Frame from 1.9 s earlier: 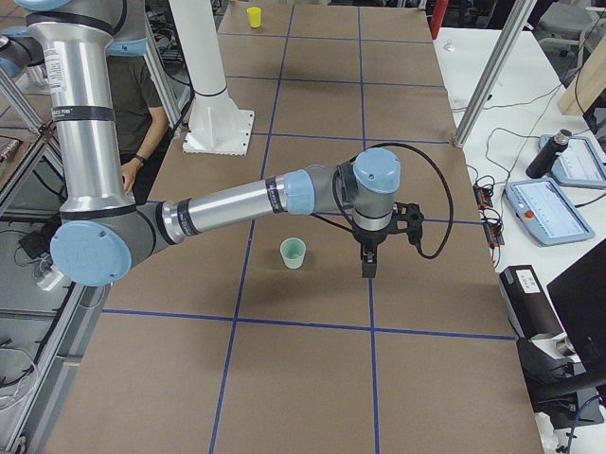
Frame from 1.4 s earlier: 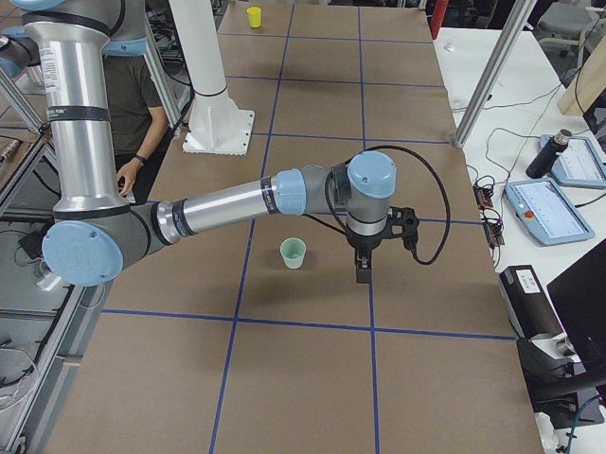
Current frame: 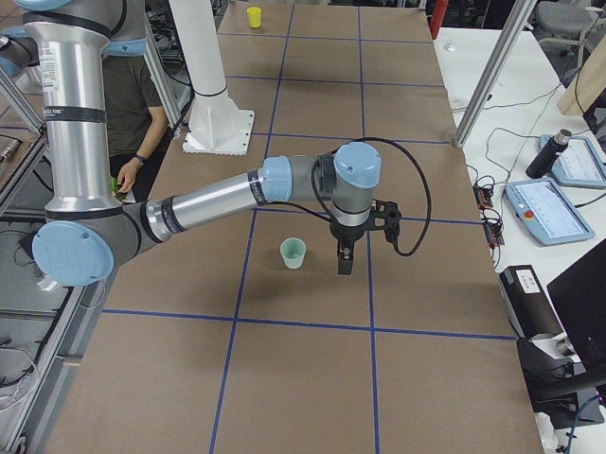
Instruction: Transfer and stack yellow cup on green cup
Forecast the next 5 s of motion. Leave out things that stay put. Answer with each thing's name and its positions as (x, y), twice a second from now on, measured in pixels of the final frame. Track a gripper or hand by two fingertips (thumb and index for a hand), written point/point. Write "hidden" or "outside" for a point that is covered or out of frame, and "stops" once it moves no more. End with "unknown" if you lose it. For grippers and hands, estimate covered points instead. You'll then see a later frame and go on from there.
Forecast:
robot's left gripper: outside (325, 6)/(333, 13) (323, 22)/(335, 30) (311, 20)/(325, 27) (294, 9)/(310, 15) (283, 9)/(299, 10) (267, 18)/(282, 17) (255, 23)/(270, 22) (252, 22)/(266, 20) stops
robot's right gripper: (343, 240)/(343, 271) (338, 239)/(337, 270) (337, 236)/(335, 267) (337, 231)/(335, 263) (335, 229)/(334, 259) (334, 227)/(335, 257) (335, 229)/(337, 258) (336, 231)/(340, 260) (334, 226)/(339, 254) (335, 222)/(340, 250) (335, 221)/(340, 249)

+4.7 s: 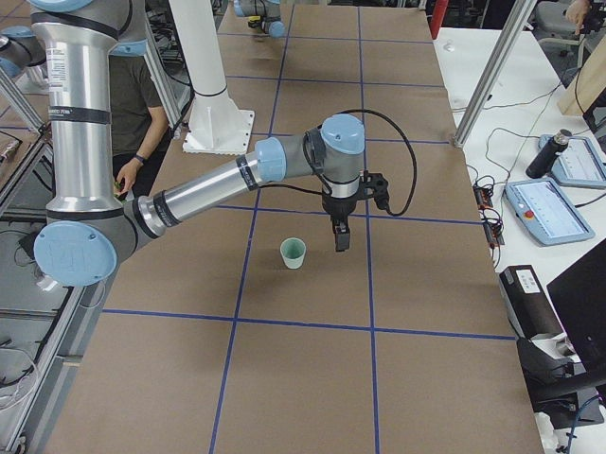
yellow cup: hidden hidden hidden hidden hidden hidden (324, 9) (339, 20) (369, 50) hidden hidden
robot's left gripper: (250, 21)/(264, 19) (249, 22)/(263, 20) (248, 22)/(261, 20) (247, 21)/(257, 19) (248, 2)/(258, 2) outside (293, 5)/(303, 10) (334, 24)/(342, 30) (372, 52)/(378, 59) (367, 94)/(367, 102) (355, 113)/(347, 120)
robot's right gripper: (335, 222)/(340, 249) (335, 221)/(340, 249) (334, 217)/(340, 245) (334, 215)/(340, 243) (334, 215)/(340, 243) (336, 216)/(342, 244) (343, 214)/(349, 241) (351, 209)/(360, 236) (363, 185)/(375, 208) (363, 154)/(372, 176) (359, 137)/(365, 159)

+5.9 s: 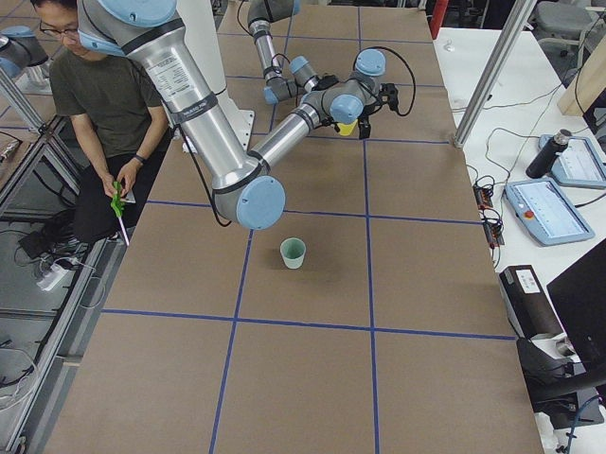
yellow cup: (346, 125) (343, 126) (341, 126) (339, 127) (338, 127) (337, 126) (338, 126) (338, 125) (347, 132) (344, 159) (322, 190)
robot's right gripper: (357, 118)/(362, 139) (359, 111)/(363, 132) (351, 114)/(356, 134) (348, 118)/(351, 134) (344, 119)/(347, 135) (344, 125)/(346, 131) (345, 126)/(346, 129) (345, 126)/(346, 128) (353, 129)/(353, 130) (351, 163)/(351, 164) (318, 199)/(318, 200)

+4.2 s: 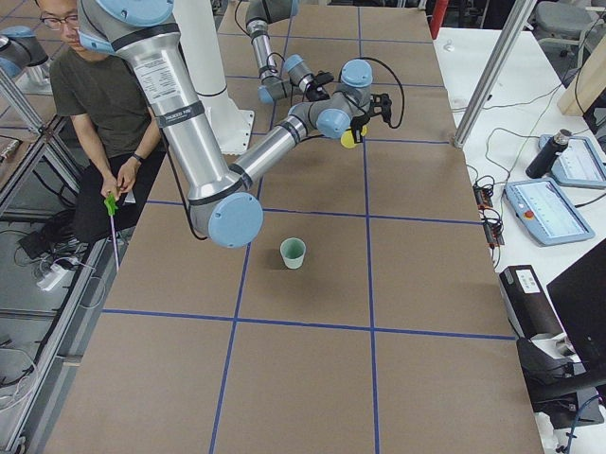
yellow cup: (352, 135) (338, 173) (312, 200) (298, 218) (296, 229) (295, 234) (295, 239) (295, 244) (294, 247) stops
robot's left gripper: (347, 118)/(330, 126) (355, 114)/(342, 123) (361, 114)/(349, 124) (361, 114)/(349, 124) (361, 115)/(349, 124) (361, 115)/(349, 124) (361, 115)/(349, 124) (361, 114)/(350, 124) (362, 114)/(351, 123) (373, 108)/(367, 113) (397, 91)/(396, 98)
robot's right gripper: (356, 137)/(356, 138) (341, 178)/(341, 179) (306, 209)/(306, 210) (297, 224)/(297, 225) (295, 237)/(295, 238) (293, 243)/(293, 244) (294, 245)/(294, 246) (294, 247)/(294, 248) (296, 241)/(292, 255) (317, 224)/(312, 250) (357, 225)/(354, 251)

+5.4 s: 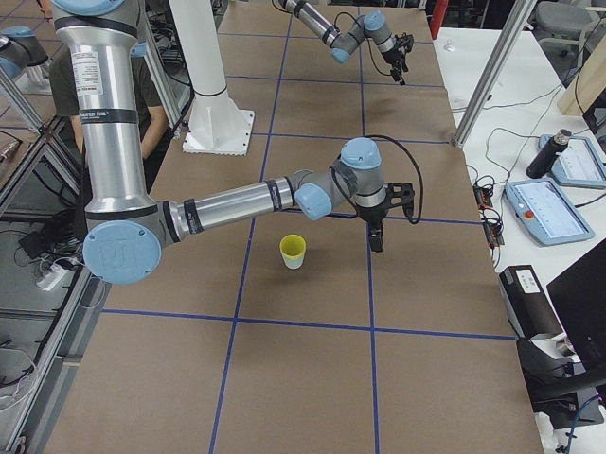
human hand with wristwatch on the right: outside outside outside outside outside (120, 184)/(123, 192) (120, 184)/(118, 195) (120, 185)/(114, 198) stops
robot's left gripper: (406, 65)/(402, 78) (394, 34)/(393, 41) (387, 4)/(383, 9) outside/(368, 5) outside/(343, 2) outside/(337, 2) outside outside outside/(325, 0) stops
robot's right gripper: (384, 225)/(384, 251) (398, 240)/(399, 269) (398, 243)/(399, 275) (388, 252)/(392, 284) (375, 258)/(378, 290) (354, 268)/(355, 299) (349, 272)/(349, 304) (339, 280)/(338, 312) (333, 285)/(331, 317) stops

